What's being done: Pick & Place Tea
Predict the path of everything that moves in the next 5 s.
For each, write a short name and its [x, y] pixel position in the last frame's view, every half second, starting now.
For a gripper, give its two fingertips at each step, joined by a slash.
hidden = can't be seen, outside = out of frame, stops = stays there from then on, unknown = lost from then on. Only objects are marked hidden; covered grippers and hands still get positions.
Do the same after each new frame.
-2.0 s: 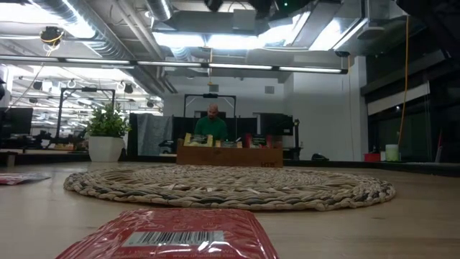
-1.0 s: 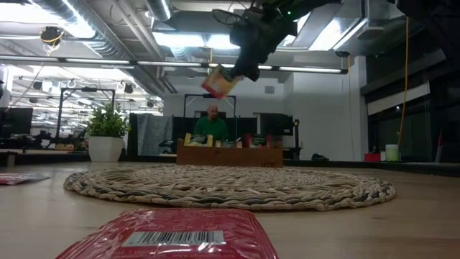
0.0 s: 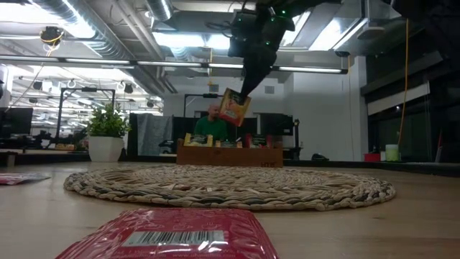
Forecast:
orange tea packet: [234, 107] [232, 123] [231, 132] [230, 136] [230, 143] [229, 153] stops
robot's left gripper: outside outside outside outside outside outside outside outside [103, 17]/outside [72, 45]/[58, 16] [44, 114]/[17, 109]
robot's right gripper: [242, 98]/[242, 98] [240, 113]/[240, 113] [237, 123]/[237, 123] [235, 124]/[235, 124] [235, 124]/[235, 124] [229, 117]/[229, 119] [234, 48]/[233, 52] outside outside outside outside

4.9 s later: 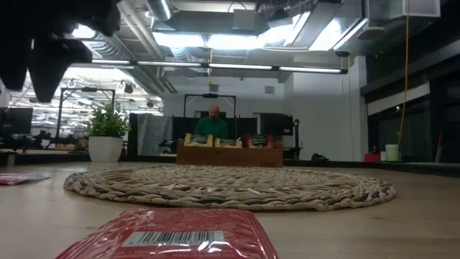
red tea packet: [17, 178] [17, 178] [17, 178] [17, 178] [17, 178] [59, 138] [101, 97] [178, 1] hidden hidden hidden
robot's left gripper: [43, 102]/[13, 91] [47, 145]/[21, 151] [41, 151]/[6, 153] [48, 160]/[16, 162] [41, 178]/[4, 182] [25, 184]/[23, 184] [100, 116]/[100, 115] outside outside outside outside

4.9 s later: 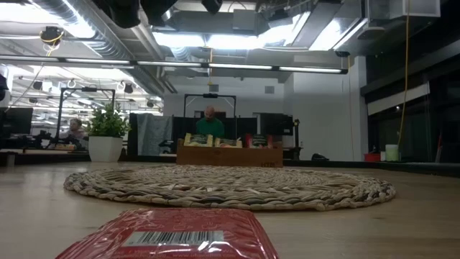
red tea packet: hidden hidden hidden hidden hidden hidden [249, 51] [255, 92] [256, 116] [256, 129] [259, 133]
robot's right gripper: outside outside outside outside outside outside [246, 44]/[246, 44] [251, 85]/[251, 85] [250, 111]/[250, 111] [250, 117]/[250, 117] [250, 119]/[250, 119]

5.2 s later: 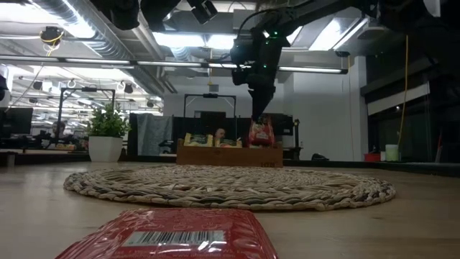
red tea packet: [261, 134] [260, 135] [259, 140] [260, 145] stops
robot's right gripper: [253, 120]/[253, 120] [252, 120]/[252, 120] [252, 120]/[252, 120] [254, 120]/[256, 121] [262, 104]/[263, 108] [267, 56]/[267, 62] [274, 9]/[275, 16] [276, 65]/[278, 71] [273, 101]/[274, 106] [277, 119]/[278, 123] [275, 129]/[275, 133]

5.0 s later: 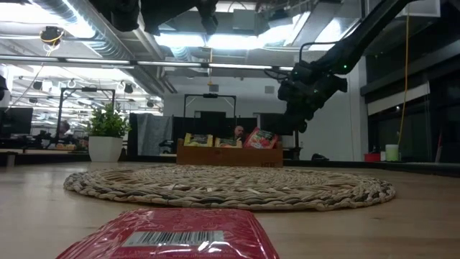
robot's left gripper: outside outside outside outside outside outside outside outside [197, 21]/outside [148, 5]/outside outside
robot's right gripper: [275, 129]/[275, 133] [274, 132]/[274, 135] [272, 128]/[272, 132] [258, 125]/[257, 129] [254, 130]/[254, 130] [252, 140]/[252, 140] [250, 141]/[250, 141] [257, 116]/[257, 116] [270, 57]/[270, 57] outside outside

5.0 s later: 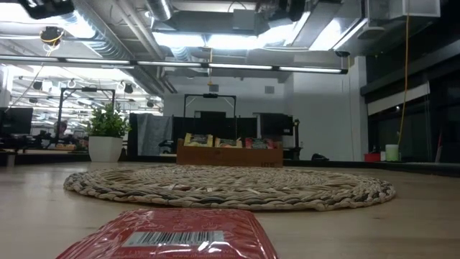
yellow tea packet: hidden hidden hidden hidden [2, 194] [14, 182] [69, 133] [136, 70] [203, 7] hidden hidden
robot's left gripper: outside outside outside outside outside outside [93, 95]/[93, 95] [167, 31]/[167, 31] outside outside outside

